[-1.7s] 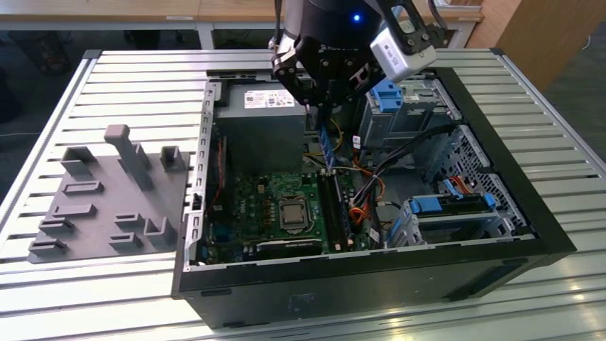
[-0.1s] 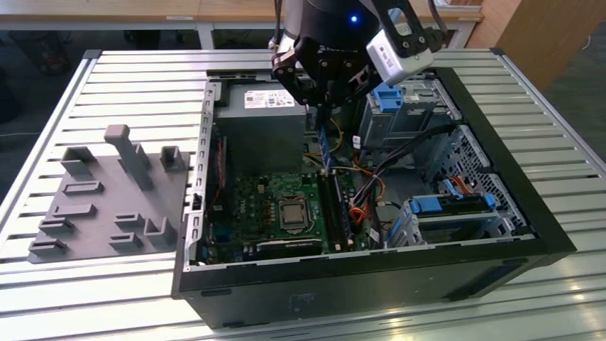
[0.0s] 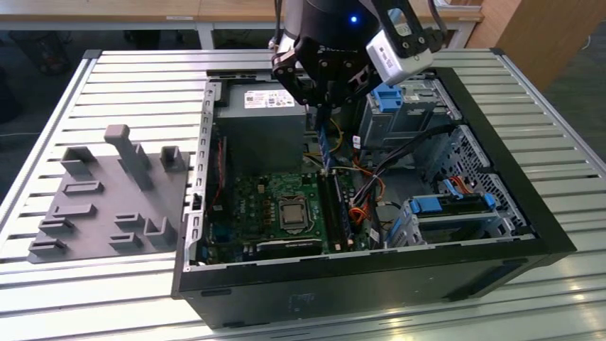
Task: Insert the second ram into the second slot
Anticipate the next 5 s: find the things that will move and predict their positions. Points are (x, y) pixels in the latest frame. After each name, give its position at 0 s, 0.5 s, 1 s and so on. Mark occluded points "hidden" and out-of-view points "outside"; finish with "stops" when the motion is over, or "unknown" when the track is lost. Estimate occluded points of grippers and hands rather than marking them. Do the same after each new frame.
blue RAM stick: (324, 144) (323, 145) (322, 147) (322, 149) (322, 150) (321, 152) (321, 152) stops

